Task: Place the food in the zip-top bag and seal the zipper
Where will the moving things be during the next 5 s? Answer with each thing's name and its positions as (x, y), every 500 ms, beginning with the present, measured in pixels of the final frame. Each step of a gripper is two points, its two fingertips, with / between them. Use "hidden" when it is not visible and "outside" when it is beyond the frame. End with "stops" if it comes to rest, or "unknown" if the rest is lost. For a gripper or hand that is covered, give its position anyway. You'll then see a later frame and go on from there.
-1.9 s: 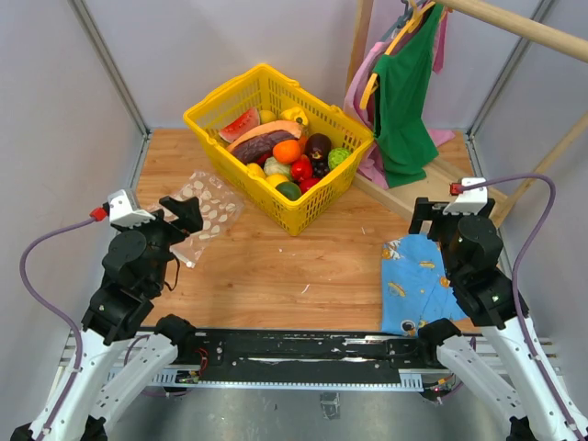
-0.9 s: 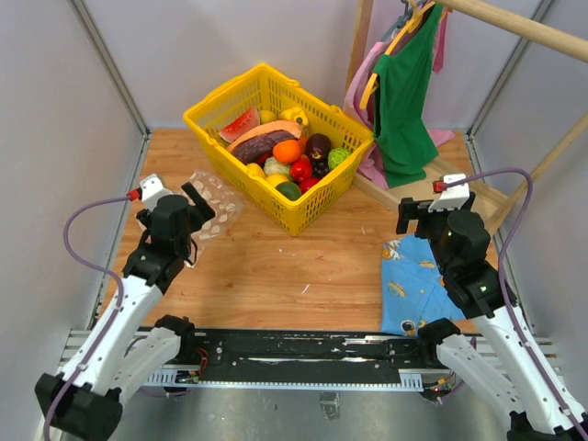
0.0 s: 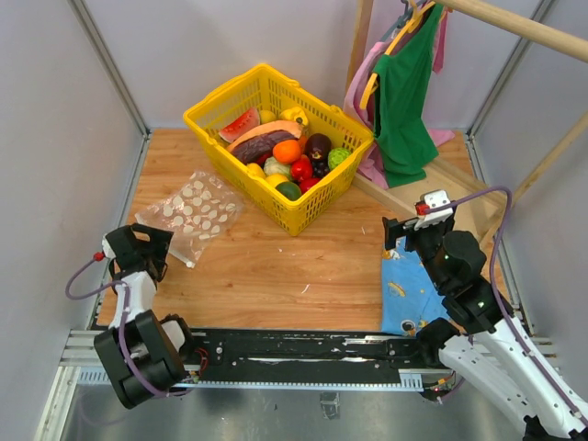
clear zip-top bag with white dots: (194, 215) (195, 213) (196, 210) (194, 210) (186, 205) (179, 201) (208, 205) (234, 230) (252, 240) (269, 249) (292, 259)
robot's left gripper: (165, 261)/(171, 233) (173, 252)/(175, 236) (176, 243)/(177, 235) (182, 242)/(182, 237) (172, 224)/(172, 224) (168, 205)/(168, 205) (213, 216)/(213, 216) (248, 238)/(248, 238) (256, 255)/(256, 255) (263, 272)/(263, 272) (274, 271)/(274, 271)
robot's right gripper: (384, 216)/(422, 204) (386, 217)/(424, 204) (384, 217)/(423, 204) (380, 219)/(417, 205) (370, 220)/(405, 203) (355, 212)/(388, 191) (343, 211)/(373, 186) (328, 210)/(354, 182) (321, 213)/(345, 184) (303, 202)/(322, 171) (291, 213)/(310, 188)

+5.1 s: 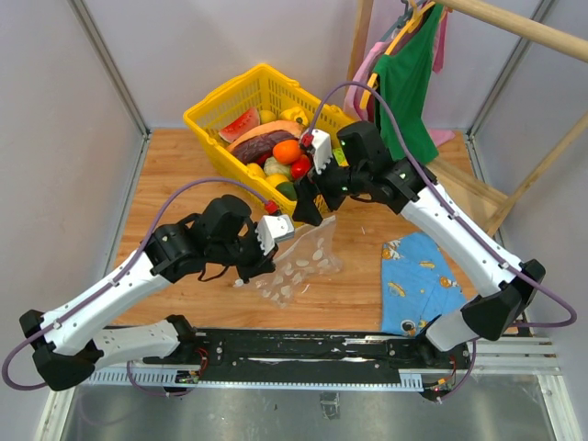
clear zip-top bag with white dots: (298, 261) (303, 264) (301, 255) (300, 230) (290, 224) (286, 224) (279, 223) (273, 232) (268, 237) (265, 234) (263, 229)
robot's left gripper: (275, 270)/(275, 270) (277, 268)/(277, 268) (271, 244)/(277, 255) (254, 214)/(279, 224) (240, 229)/(264, 218) (258, 226)/(275, 214) (269, 219)/(269, 219) (265, 220)/(265, 220) (255, 238)/(255, 238) (237, 234)/(237, 234) (235, 232)/(235, 232)
robot's right gripper: (293, 217)/(313, 193) (308, 238)/(319, 218) (309, 229)/(309, 228) (312, 209)/(313, 208) (302, 206)/(302, 206) (297, 210)/(297, 210) (291, 214)/(292, 214) (283, 210)/(289, 207) (287, 207)/(288, 206) (303, 210)/(304, 210) (288, 200)/(306, 187)

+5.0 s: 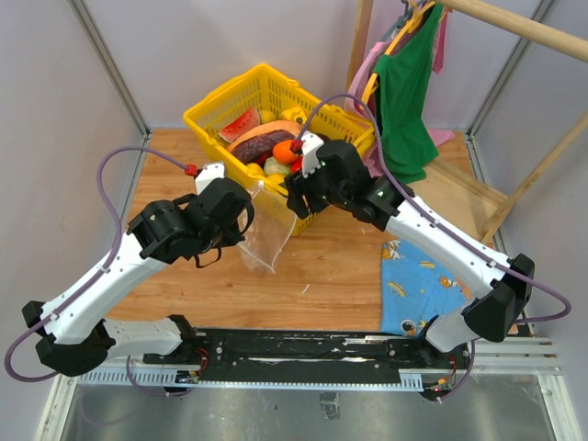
clear zip-top bag with white dots: (265, 228) (247, 241) (246, 244) (245, 240) (242, 239) (242, 239) (242, 236) (244, 232) stops
orange persimmon: (287, 152) (287, 152) (287, 152) (287, 152) (287, 152) (287, 152) (287, 154) (287, 155) (291, 148) (283, 166) (269, 197)
robot's left gripper: (236, 231)/(236, 231) (230, 234)/(230, 234) (237, 232)/(237, 232) (233, 229)/(233, 229) (231, 229)/(231, 229) (230, 230)/(230, 230) (232, 226)/(232, 226) (233, 222)/(233, 222) (236, 220)/(236, 220) (239, 217)/(239, 217) (240, 215)/(240, 215)
robot's right gripper: (289, 203)/(306, 191) (287, 174)/(312, 157) (279, 157)/(306, 142) (296, 173)/(324, 156) (314, 175)/(345, 156) (290, 161)/(318, 145) (276, 155)/(304, 143) (274, 160)/(300, 149) (277, 152)/(301, 139) (283, 168)/(304, 148) (256, 215)/(270, 188)

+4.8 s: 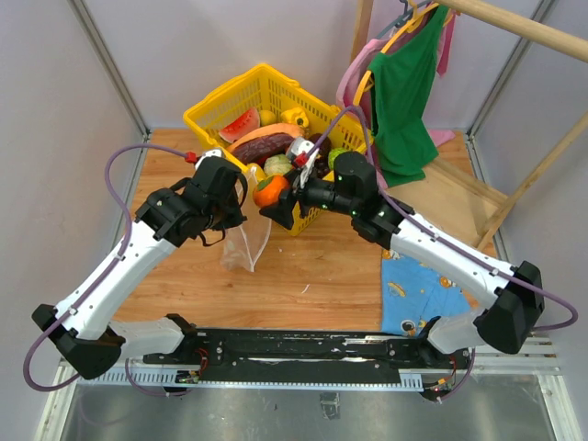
clear zip-top bag with white dots: (246, 226) (239, 232) (226, 238) (223, 240) (240, 236) (242, 244) (246, 252) (257, 248) (256, 235) (240, 229) (239, 230)
orange persimmon: (271, 192) (264, 207) (257, 220) (260, 228) (261, 229) (263, 232) (253, 249) (247, 262) (248, 257) (229, 254) (227, 256)
robot's left gripper: (240, 216)/(240, 216) (240, 214)/(240, 214) (242, 215)/(242, 215) (240, 215)/(240, 215) (242, 223)/(242, 223) (249, 226)/(249, 226) (254, 231)/(254, 231) (253, 232)/(253, 232) (243, 227)/(243, 227) (228, 220)/(228, 220) (230, 221)/(230, 221)
robot's right gripper: (261, 208)/(276, 181) (254, 228)/(265, 201) (250, 239)/(258, 210) (254, 246)/(261, 216) (256, 245)/(258, 210) (258, 253)/(257, 218) (254, 251)/(253, 214) (261, 251)/(263, 211) (273, 206)/(292, 170) (286, 171)/(311, 150) (274, 190)/(296, 175)

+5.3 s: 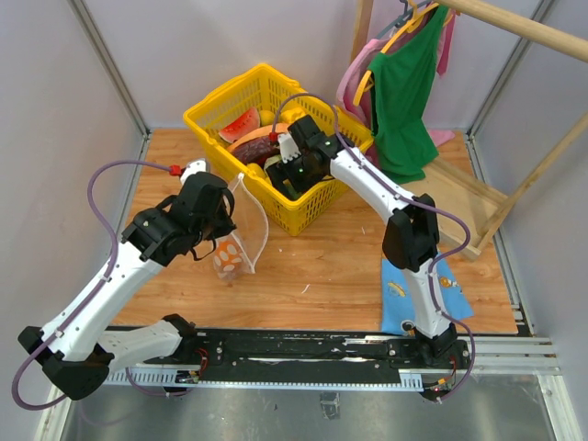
clear zip-top bag with white dots: (240, 231) (242, 229) (249, 226) (252, 228) (254, 230) (252, 232) (250, 234) (247, 238) (248, 239) (250, 239) (256, 234)
orange persimmon: (228, 256) (229, 254) (240, 250) (245, 251) (249, 253) (247, 255) (244, 257) (240, 262) (241, 264) (244, 267) (255, 254)
green and yellow mango: (288, 191) (290, 188) (297, 171) (282, 188) (264, 210) (258, 212) (251, 214) (249, 233) (245, 241) (240, 246) (245, 235)
robot's left gripper: (230, 221)/(230, 221) (233, 219)/(233, 219) (238, 217)/(238, 217) (243, 217)/(243, 217) (245, 220)/(245, 220) (242, 224)/(242, 224) (246, 228)/(246, 228) (244, 232)/(244, 232) (243, 231)/(243, 231) stops
robot's right gripper: (277, 205)/(297, 193) (281, 200)/(295, 191) (287, 173)/(302, 161) (268, 202)/(277, 183) (252, 227)/(254, 203) (249, 240)/(248, 216) (240, 231)/(242, 208) (230, 220)/(236, 187) (239, 220)/(247, 185) (259, 208)/(275, 178) (254, 209)/(263, 195)

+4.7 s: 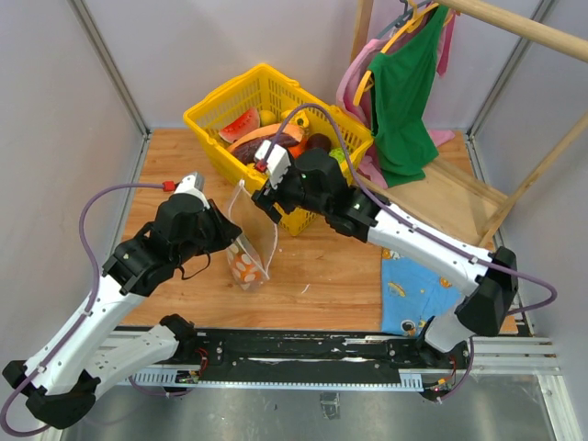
clear zip-top bag with white dots: (251, 239) (258, 231) (264, 224) (257, 230) (246, 228) (248, 236) (254, 247) stops
orange persimmon: (245, 267) (259, 247) (272, 230) (256, 245) (247, 245) (243, 261) (262, 267) stops
green and yellow mango: (239, 248) (247, 229) (254, 212) (241, 224) (234, 218) (232, 236) (248, 246) stops
robot's left gripper: (240, 228)/(240, 228) (239, 227)/(239, 227) (226, 222)/(245, 216) (231, 211)/(232, 211) (217, 198)/(217, 198) (224, 212)/(224, 212) (230, 218)/(230, 218) stops
robot's right gripper: (255, 203)/(272, 177) (257, 204)/(258, 203) (252, 195)/(252, 194) (251, 197)/(251, 196) (252, 189)/(253, 188) (255, 205)/(258, 199) (262, 195)/(275, 171) (292, 172)/(314, 153) (292, 179)/(316, 167) (289, 169)/(313, 160) (288, 171)/(310, 163)

